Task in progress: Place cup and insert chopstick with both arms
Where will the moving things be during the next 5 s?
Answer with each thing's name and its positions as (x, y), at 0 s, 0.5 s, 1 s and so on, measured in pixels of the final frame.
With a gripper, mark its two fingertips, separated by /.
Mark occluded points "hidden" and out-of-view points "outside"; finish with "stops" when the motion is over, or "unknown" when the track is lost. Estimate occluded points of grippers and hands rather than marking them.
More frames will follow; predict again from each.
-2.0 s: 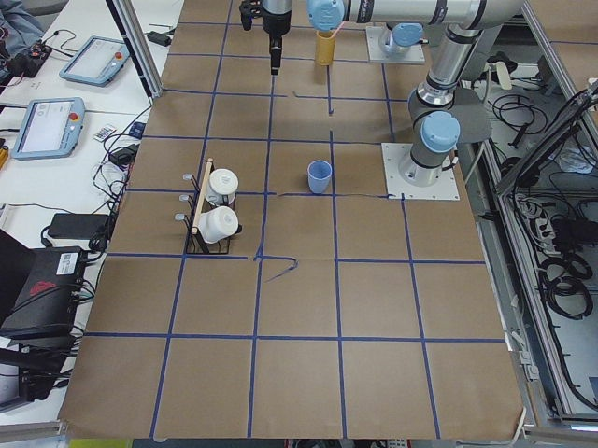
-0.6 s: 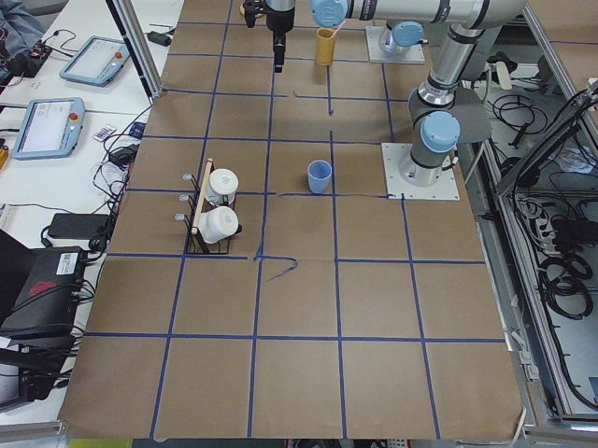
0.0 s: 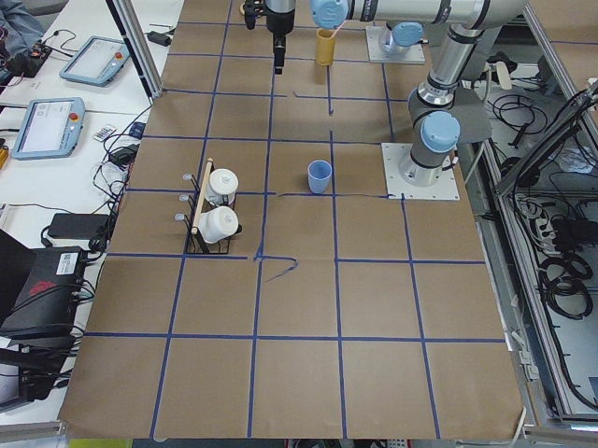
light blue cup: (320, 176) (320, 176) (320, 176) (320, 176) (320, 176) (320, 176) (314, 166) (304, 147) (294, 120) (284, 93) (274, 69)
left gripper: (278, 75)/(278, 69) (282, 104)/(282, 95) (297, 146)/(297, 136) (309, 179)/(310, 167) (315, 191)/(316, 180) (316, 190)/(317, 182) (311, 177)/(311, 171) (301, 155)/(302, 150) (294, 127)/(293, 122) (286, 98)/(285, 94) (279, 74)/(277, 70)
right gripper: outside outside outside (318, 17)/(327, 6) (326, 30)/(335, 17) (331, 35)/(339, 22) (334, 36)/(342, 26) (336, 36)/(344, 27) (336, 35)/(342, 27) stops

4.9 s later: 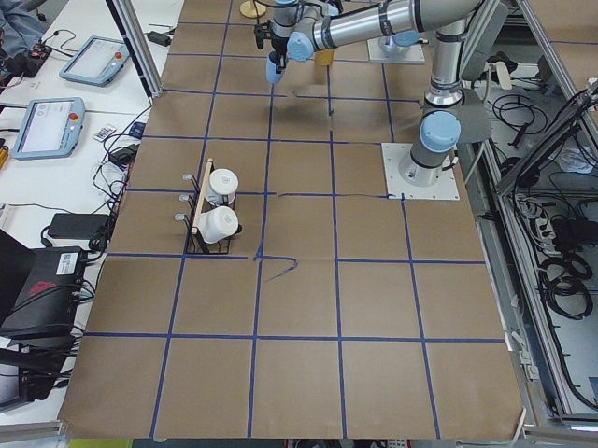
light blue cup: (275, 68) (270, 75) (264, 82) stops
left gripper: (279, 73)/(278, 69) (274, 80)/(272, 75) (269, 87)/(266, 82) (263, 88)/(261, 82) (254, 81)/(255, 75) (253, 78)/(255, 72) (255, 76)/(256, 71) (256, 74)/(258, 69) stops
right gripper: (336, 32)/(340, 27) (335, 27)/(339, 23) (333, 22)/(337, 18) (333, 20)/(336, 16) outside outside outside (262, 48)/(264, 45) (262, 49)/(265, 47) (262, 52)/(265, 50) (262, 55)/(265, 52)

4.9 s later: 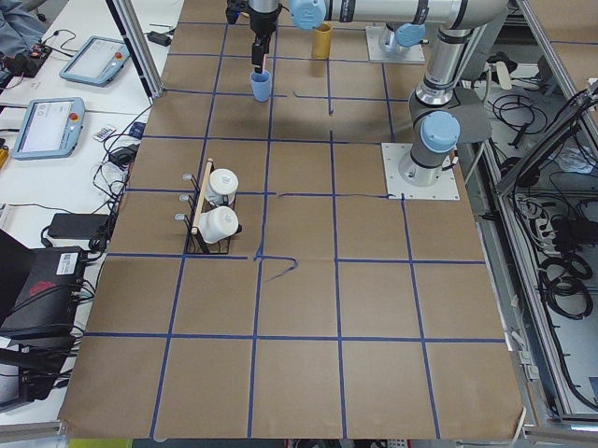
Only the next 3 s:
pink chopstick: (263, 67) (264, 73) (265, 79) stops

